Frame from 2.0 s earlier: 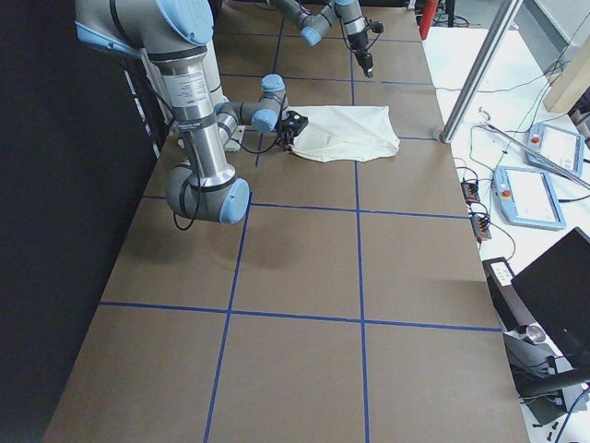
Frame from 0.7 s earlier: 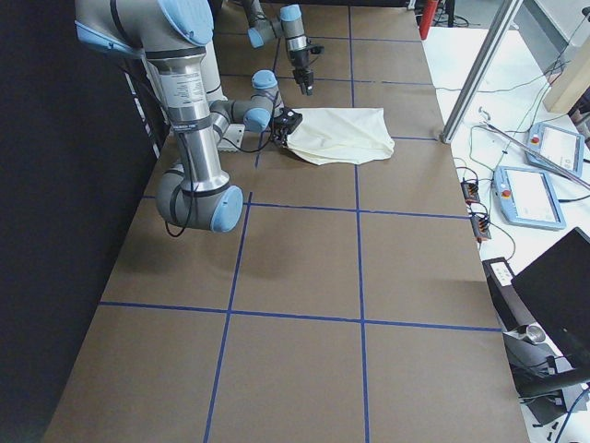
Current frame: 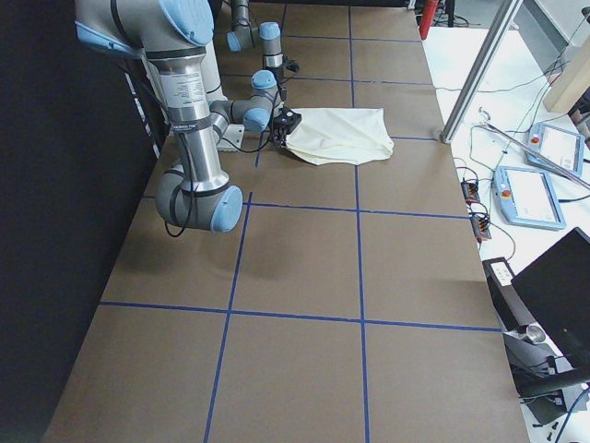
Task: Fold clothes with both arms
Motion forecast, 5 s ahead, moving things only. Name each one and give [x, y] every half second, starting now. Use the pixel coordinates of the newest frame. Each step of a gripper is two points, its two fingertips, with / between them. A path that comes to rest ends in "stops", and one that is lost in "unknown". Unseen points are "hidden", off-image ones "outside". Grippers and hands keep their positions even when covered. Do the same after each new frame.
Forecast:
cream cloth: [336, 135] [336, 135] [336, 135] [325, 133] [323, 133] [326, 134] [330, 135] stops
robot's left gripper: [277, 107]/[282, 110] [275, 109]/[279, 112] [277, 111]/[277, 111] [267, 93]/[267, 94] [274, 83]/[274, 83] [317, 82]/[317, 83] [348, 90]/[349, 90] [355, 94]/[355, 94] [343, 89]/[344, 90] [332, 103]/[332, 103] [320, 110]/[320, 110]
robot's right gripper: [285, 145]/[284, 145] [285, 144]/[284, 145] [285, 144]/[284, 145] [273, 139]/[272, 140] [285, 128]/[284, 129] [327, 130]/[326, 131] [350, 137]/[349, 137] [353, 141]/[352, 141] stops

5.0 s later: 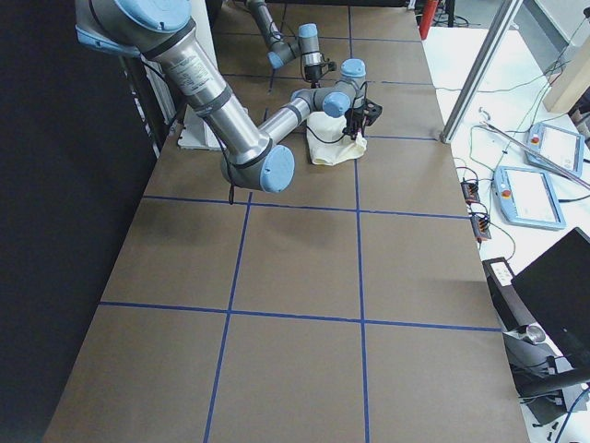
robot's left gripper: [319, 110]/[319, 110] [295, 107]/[295, 107] [297, 98]/[297, 98] [325, 108]/[325, 108] [319, 106]/[319, 106] [311, 100]/[311, 100] [331, 69]/[331, 69] [346, 21]/[346, 21] outside/[344, 1] [332, 0]/[331, 7] [333, 0]/[331, 7]
robot's right gripper: [354, 139]/[354, 140] [354, 140]/[354, 141] [368, 137]/[363, 144] [367, 125]/[358, 140] [364, 124]/[355, 140] [362, 133]/[354, 149] [373, 160]/[368, 179] [382, 209]/[384, 234] [364, 250]/[367, 280] [358, 253]/[361, 284] [358, 253]/[361, 284]

